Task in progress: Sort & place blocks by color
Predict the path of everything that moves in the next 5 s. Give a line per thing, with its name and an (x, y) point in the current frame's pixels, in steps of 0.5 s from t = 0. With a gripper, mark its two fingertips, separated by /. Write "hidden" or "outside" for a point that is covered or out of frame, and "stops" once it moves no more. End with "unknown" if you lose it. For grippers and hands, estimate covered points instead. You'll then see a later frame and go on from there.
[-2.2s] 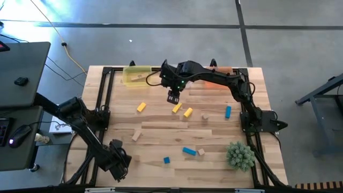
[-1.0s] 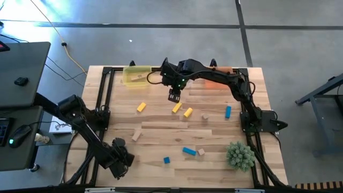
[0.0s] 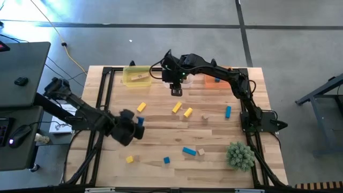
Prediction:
blue arch block: (139, 122) (140, 105) (138, 98) (139, 99) (143, 99) (145, 98) (147, 96) (152, 95) hidden hidden hidden
robot's left gripper: (138, 125)/(141, 126) (139, 107)/(141, 109) (136, 99)/(138, 101) (137, 100)/(138, 104) (142, 100)/(142, 103) (145, 98)/(145, 101) (145, 95)/(145, 101) (145, 93)/(145, 101) (143, 88)/(145, 96) (140, 81)/(143, 89) (137, 75)/(141, 82)
robot's right gripper: (170, 88)/(170, 83) (168, 88)/(168, 83) (161, 90)/(162, 83) (150, 99)/(148, 90) (147, 101)/(146, 92) (146, 99)/(146, 92) (146, 98)/(146, 94) (155, 96)/(156, 93) (174, 89)/(176, 86) (187, 86)/(189, 83) (200, 80)/(202, 77)

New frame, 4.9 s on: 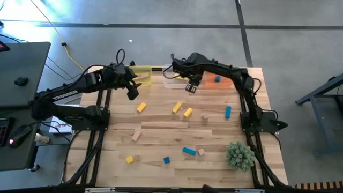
robot's left gripper: (138, 76)/(141, 83) (136, 71)/(140, 77) (134, 68)/(139, 74) (132, 67)/(138, 72) (132, 65)/(138, 70) (132, 65)/(138, 70) (133, 66)/(138, 71) (137, 70)/(142, 76) stops
robot's right gripper: (197, 82)/(198, 79) (206, 75)/(208, 73) (211, 76)/(214, 74) (210, 77)/(215, 74) (211, 74)/(216, 70) (195, 79)/(198, 74) (187, 95)/(187, 88) (183, 108)/(181, 101) (187, 117)/(184, 110) (190, 117)/(187, 110) (190, 115)/(188, 112)

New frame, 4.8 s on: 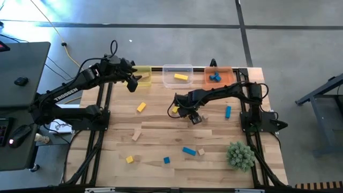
yellow cylinder block: hidden hidden hidden hidden (182, 75) (183, 76) (183, 84) (183, 84) (183, 84) hidden hidden
robot's left gripper: (137, 70)/(142, 76) (137, 70)/(141, 76) (137, 71)/(142, 76) (137, 71)/(142, 75) (137, 72)/(142, 75) (142, 80)/(146, 83) (145, 95)/(150, 99) (136, 110)/(142, 114) (131, 122)/(137, 125) (130, 129)/(137, 132) (133, 134)/(139, 137)
robot's right gripper: (190, 116)/(187, 110) (188, 113)/(187, 110) (179, 90)/(178, 87) (175, 69)/(176, 66) (182, 77)/(183, 75) (183, 78)/(184, 75) (183, 78)/(185, 73) (181, 74)/(184, 69) (179, 85)/(182, 80) (177, 90)/(180, 85) (177, 90)/(180, 85)

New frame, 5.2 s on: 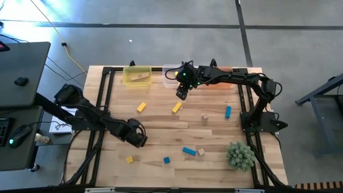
robot's left gripper: (132, 135)/(138, 138) (133, 135)/(136, 137) (138, 133)/(141, 135) (144, 114)/(146, 116) (143, 88)/(145, 89) (136, 70)/(139, 71) (132, 68)/(135, 69) (135, 74)/(137, 75) stops
robot's right gripper: (177, 90)/(180, 85) (177, 90)/(180, 86) (178, 90)/(180, 85) (178, 88)/(181, 83) (178, 81)/(180, 75) (178, 78)/(180, 73) (179, 82)/(183, 79) (191, 92)/(196, 90) (198, 100)/(204, 97) (207, 104)/(212, 101) (218, 105)/(223, 101)

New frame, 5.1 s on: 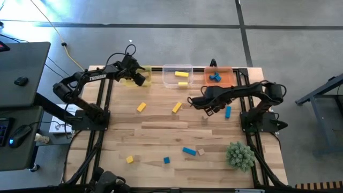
blue rectangular block: (228, 112) (228, 112) (228, 112) (228, 112) (227, 112) (224, 98) (222, 81) (219, 65) hidden hidden (222, 78)
robot's left gripper: (135, 73)/(139, 76) (134, 70)/(139, 74) (134, 70)/(139, 73) (138, 56)/(143, 59) (139, 49)/(144, 53) (139, 49)/(144, 53) (141, 51)/(146, 54) (147, 59)/(151, 62) (149, 69)/(154, 72) (146, 82)/(151, 85) (140, 93)/(145, 96)
robot's right gripper: (221, 106)/(227, 103) (227, 111)/(233, 110) (226, 112)/(232, 113) (226, 111)/(232, 112) (224, 113)/(229, 113) (222, 109)/(224, 110) (216, 86)/(218, 85) (220, 68)/(222, 67) (220, 77)/(222, 76) stops

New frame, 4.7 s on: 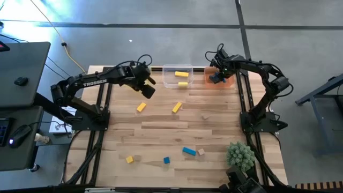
yellow block: (141, 107) (141, 107) (141, 107) (141, 107) hidden hidden hidden hidden (162, 78) (163, 79) (165, 81)
robot's left gripper: (144, 88)/(149, 91) (139, 95)/(144, 98) (134, 103)/(139, 106) (136, 105)/(141, 108) (137, 108)/(142, 111) (138, 109)/(140, 110) (147, 100)/(150, 102) (157, 84)/(159, 87) (159, 78)/(160, 81) (161, 81)/(161, 84) (166, 83)/(166, 86)
robot's right gripper: (220, 79)/(224, 77) (218, 75)/(223, 72) (212, 68)/(218, 66) (208, 70)/(214, 68) (208, 71)/(213, 68) (208, 71)/(213, 68) (196, 72)/(200, 70) (186, 73)/(190, 73) (172, 74)/(176, 74) (168, 79)/(172, 80) (166, 83)/(171, 83)

